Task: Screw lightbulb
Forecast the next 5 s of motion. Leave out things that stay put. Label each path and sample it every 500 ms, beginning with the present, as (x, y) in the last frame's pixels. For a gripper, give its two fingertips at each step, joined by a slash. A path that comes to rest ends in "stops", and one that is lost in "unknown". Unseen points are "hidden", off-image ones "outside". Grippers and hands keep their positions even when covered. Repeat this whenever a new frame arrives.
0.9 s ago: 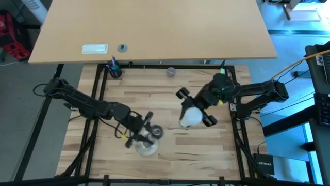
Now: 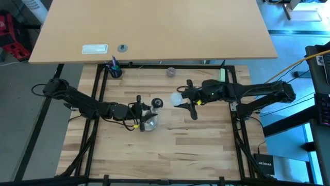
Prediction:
white light bulb: (176, 99) (181, 106) (186, 112) (186, 115) stops
robot's left gripper: (157, 110)/(158, 114) (155, 110)/(157, 118) (142, 110)/(143, 119) (131, 112)/(133, 120) (131, 113)/(133, 120) (133, 110)/(133, 113) (131, 111)/(131, 111) (129, 108)/(129, 109) stops
robot's right gripper: (174, 105)/(173, 100) (180, 111)/(181, 106) (186, 116)/(187, 112) (190, 120)/(190, 116) (189, 120)/(190, 113) (193, 113)/(193, 110) (200, 109)/(199, 106) (202, 107)/(202, 104) (203, 95)/(203, 93) (203, 99)/(203, 97) (203, 100)/(203, 98)

